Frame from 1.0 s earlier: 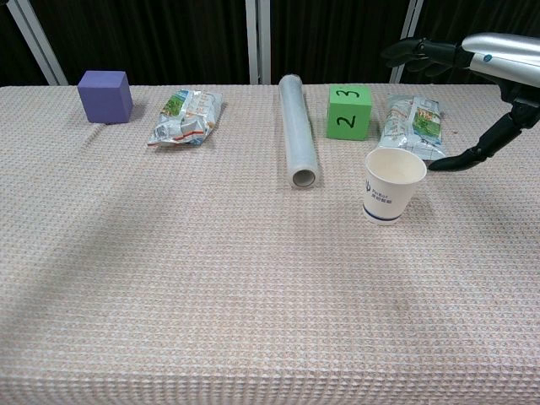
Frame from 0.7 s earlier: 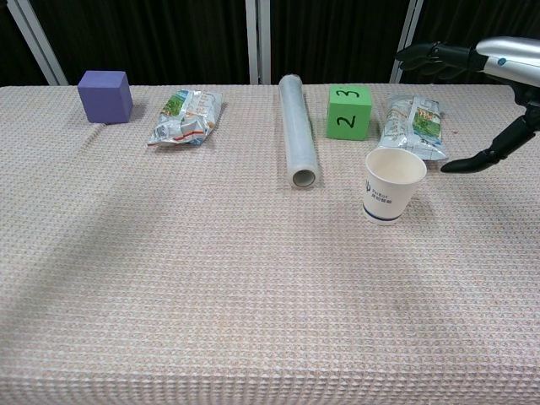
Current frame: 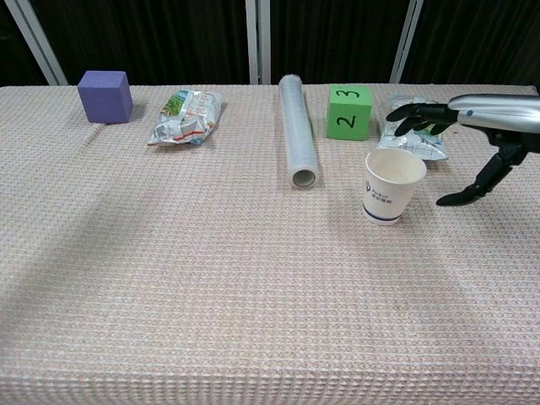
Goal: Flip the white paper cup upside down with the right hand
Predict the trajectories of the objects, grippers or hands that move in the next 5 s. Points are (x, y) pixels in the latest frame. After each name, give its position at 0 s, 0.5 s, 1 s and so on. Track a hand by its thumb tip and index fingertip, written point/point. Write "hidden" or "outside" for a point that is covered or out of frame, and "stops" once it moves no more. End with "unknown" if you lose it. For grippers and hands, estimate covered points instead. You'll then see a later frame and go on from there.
white paper cup: (391, 185) (392, 181) (418, 163) (379, 178) (362, 183) (368, 180) (382, 171) (397, 165) (389, 177) stops
right robot hand: (437, 202)/(386, 118) (404, 186)/(373, 147) (432, 178)/(389, 143) (418, 197)/(366, 136) (408, 199)/(360, 138) (398, 192)/(356, 150) (407, 173)/(367, 145) (417, 164)/(375, 152) (412, 171)/(347, 143) (487, 133)/(437, 63) outside

